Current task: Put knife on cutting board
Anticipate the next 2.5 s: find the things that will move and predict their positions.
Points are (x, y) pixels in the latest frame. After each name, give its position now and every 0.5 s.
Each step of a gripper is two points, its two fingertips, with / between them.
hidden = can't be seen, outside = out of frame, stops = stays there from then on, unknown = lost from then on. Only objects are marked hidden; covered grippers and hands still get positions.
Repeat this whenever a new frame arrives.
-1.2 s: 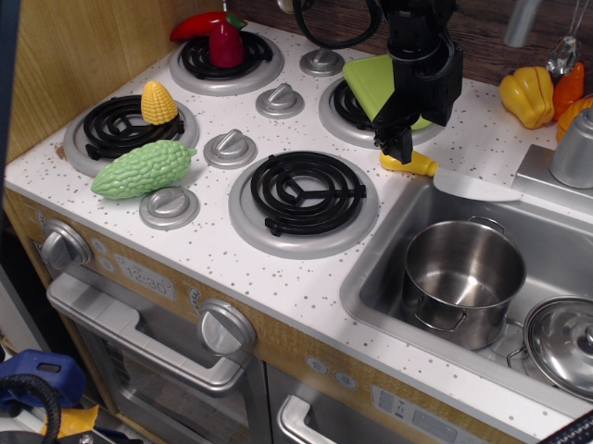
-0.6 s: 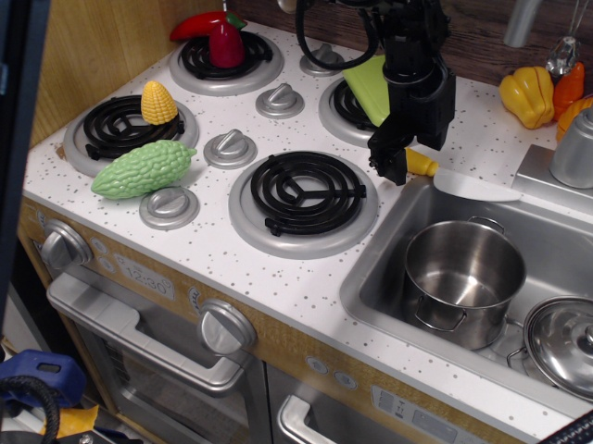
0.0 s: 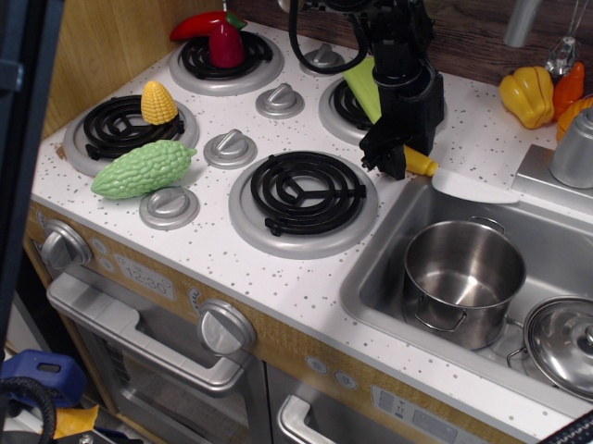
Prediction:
toy knife with yellow handle: (449, 179) (439, 184) (439, 160) (439, 138) (431, 119) (423, 104)
black robot gripper: (397, 179)/(424, 155) (393, 180)/(411, 162) (394, 156)/(411, 139) (393, 143)/(408, 124) (382, 133)/(397, 113) (372, 124)/(386, 104)

